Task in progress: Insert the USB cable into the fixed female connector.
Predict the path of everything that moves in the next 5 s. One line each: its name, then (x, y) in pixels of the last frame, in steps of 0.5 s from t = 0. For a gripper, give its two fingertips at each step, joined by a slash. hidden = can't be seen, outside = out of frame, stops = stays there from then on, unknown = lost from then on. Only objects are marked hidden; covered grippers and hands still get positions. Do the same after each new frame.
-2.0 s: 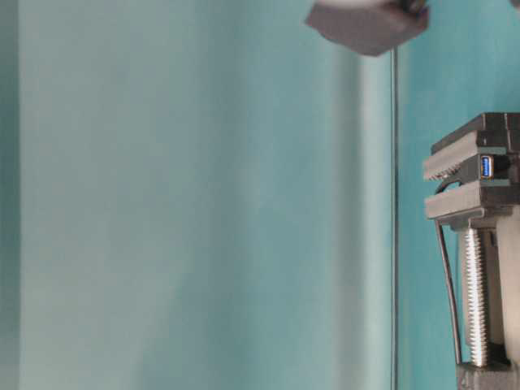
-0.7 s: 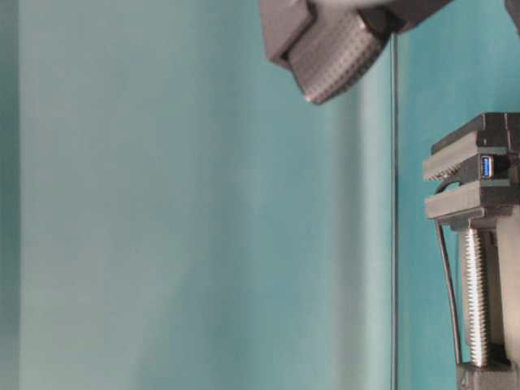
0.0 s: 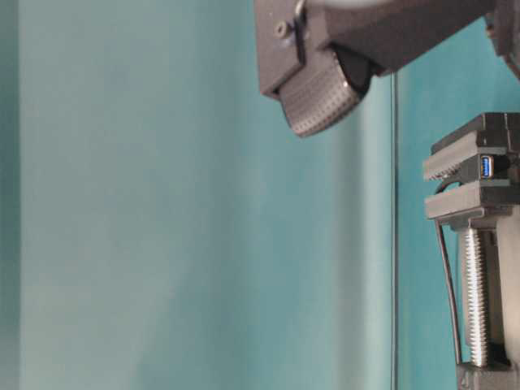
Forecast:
right gripper: outside outside outside (517, 164)/(517, 149) (513, 165)/(513, 151) (509, 167)/(509, 152) (506, 169)/(506, 155) (503, 171)/(503, 157) (500, 172)/(500, 158) (496, 172)/(496, 158) (493, 171)/(493, 157)

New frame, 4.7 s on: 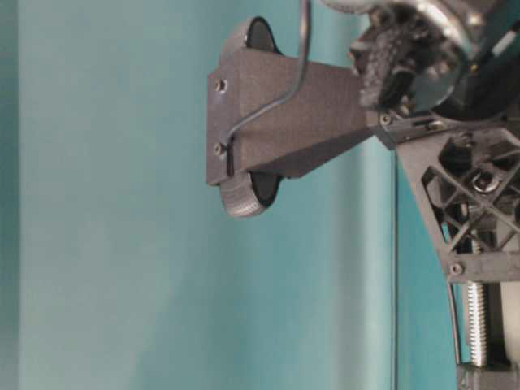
right gripper: (494, 172)/(494, 158) (493, 171)/(493, 156) (493, 170)/(493, 155) (491, 172)/(491, 158) (493, 171)/(493, 157) (493, 171)/(493, 157) (494, 173)/(494, 155) (497, 197)/(495, 128) (486, 170)/(474, 51) (444, 52)/(437, 6) outside

